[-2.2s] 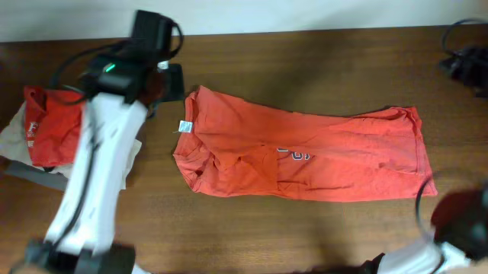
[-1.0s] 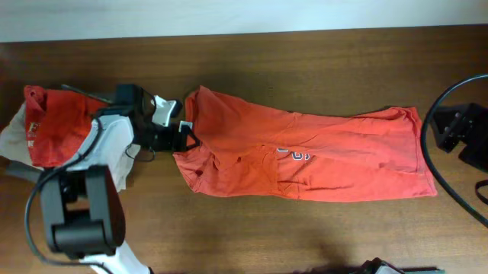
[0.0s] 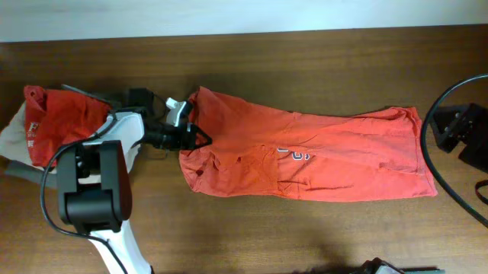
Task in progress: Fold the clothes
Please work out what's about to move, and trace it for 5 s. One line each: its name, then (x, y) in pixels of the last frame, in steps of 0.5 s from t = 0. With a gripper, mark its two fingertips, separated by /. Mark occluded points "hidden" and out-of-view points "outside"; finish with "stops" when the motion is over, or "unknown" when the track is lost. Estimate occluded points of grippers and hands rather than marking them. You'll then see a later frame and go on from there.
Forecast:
red-orange T-shirt: (300, 151) (303, 152) (279, 155) (281, 156) (295, 155) stops
robot's left gripper: (198, 144)/(212, 143) (208, 148)/(208, 148) (175, 133)/(176, 133) (193, 130)/(194, 131) (253, 130)/(254, 131) (259, 131)/(285, 148) (214, 125)/(235, 127) (226, 146)/(237, 146) (257, 130)/(257, 130) (267, 118)/(283, 118) (254, 85)/(280, 87)

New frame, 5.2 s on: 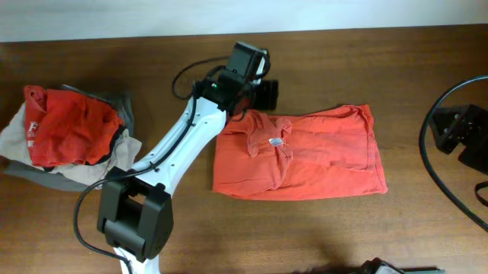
robot's left gripper: (251, 90)/(276, 92) (236, 136)/(249, 137) (273, 124)/(274, 124) (261, 116)/(274, 116) (260, 114)/(271, 116) (266, 133)/(278, 136) (242, 81)/(268, 93) (246, 96)/(261, 111) (252, 128)/(252, 128) (258, 124)/(258, 124) (257, 128)/(262, 142)

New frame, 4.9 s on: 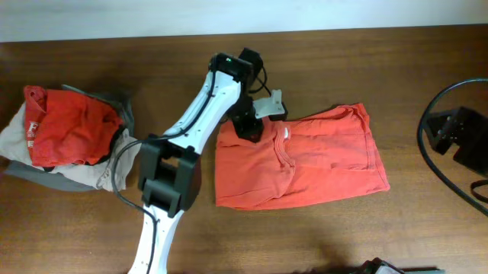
robot's left gripper: (257, 134)/(259, 140) (250, 105)/(266, 132) (259, 109)/(273, 132) (265, 141)/(265, 142) (272, 127)/(274, 134) (253, 96)/(272, 120) (208, 60)/(244, 78) (142, 44)/(194, 58) (88, 72)/(153, 77) (115, 124)/(165, 121) (175, 140)/(211, 144)
robot's right gripper: (424, 118)/(458, 138) (424, 119)/(458, 138) (424, 119)/(458, 138) (424, 119)/(458, 138) (424, 119)/(458, 138) (424, 119)/(458, 138) (427, 119)/(465, 140) (428, 118)/(468, 138) (427, 123)/(469, 142) (410, 145)/(457, 155) (402, 146)/(449, 154)

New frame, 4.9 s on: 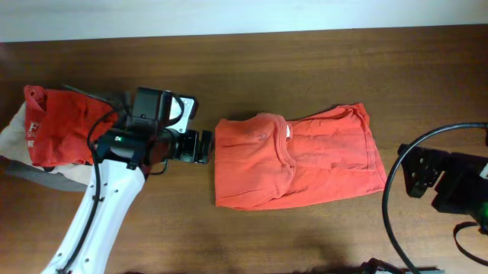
red-orange T-shirt: (298, 159) (298, 159) (298, 159) (298, 159) (299, 159) (278, 164) (271, 163) (264, 161) stops
robot's left gripper: (174, 137)/(211, 143) (181, 141)/(211, 145) (193, 146)/(219, 148) (208, 161)/(230, 159) (226, 164)/(236, 162) (208, 166)/(208, 166) (191, 128)/(192, 128) (252, 145)/(252, 145) (279, 168)/(295, 178) (283, 141)/(312, 159) (274, 134)/(301, 156)
robot's right gripper: (402, 147)/(449, 154) (402, 142)/(449, 150) (402, 141)/(449, 150) (402, 141)/(449, 149) (402, 141)/(449, 149) (402, 141)/(449, 149) (402, 141)/(449, 149) (402, 141)/(449, 149) (402, 141)/(449, 149) (402, 141)/(449, 149) (403, 132)/(447, 143)

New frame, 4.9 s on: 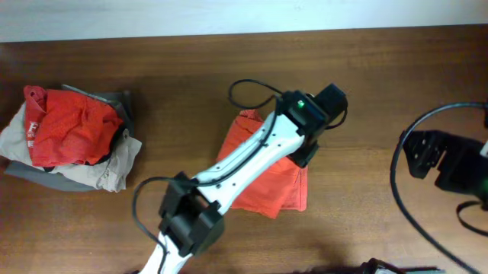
red-orange T-shirt: (263, 164) (264, 162) (273, 154) (272, 153) (273, 152) stops
robot's left gripper: (270, 134)/(297, 154) (288, 130)/(295, 136) (280, 104)/(293, 114) (254, 74)/(283, 94) (257, 86)/(271, 103) (277, 105)/(280, 110) (280, 92)/(282, 96) (277, 103)/(281, 109) (275, 92)/(280, 100) (282, 106)/(286, 113) (284, 95)/(288, 101)
robot's right gripper: (403, 135)/(448, 145) (402, 126)/(443, 139) (402, 125)/(443, 138) (400, 126)/(440, 140) (358, 125)/(377, 129) (311, 143)/(311, 143) (290, 163)/(290, 163) stops

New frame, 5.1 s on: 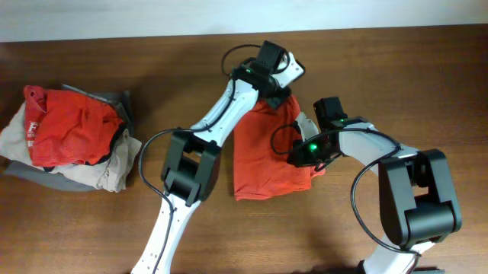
red-orange T-shirt: (275, 148) (274, 148) (276, 149) (277, 149) (277, 149) (277, 149) (277, 149) (277, 149) (280, 144) (221, 108) (174, 87)
robot's left gripper: (280, 87)/(287, 93) (235, 70)/(246, 74) (222, 83)/(239, 87) (190, 47)/(218, 52) (115, 90)/(162, 95) (208, 137)/(241, 140) (234, 154)/(258, 150) (250, 160)/(263, 157) (260, 148)/(261, 148) (215, 95)/(215, 95) (138, 52)/(139, 52)
robot's right gripper: (290, 162)/(290, 162) (290, 163)/(290, 163) (291, 163)/(300, 162) (318, 145)/(357, 136) (325, 158)/(364, 154) (315, 158)/(353, 158) stops

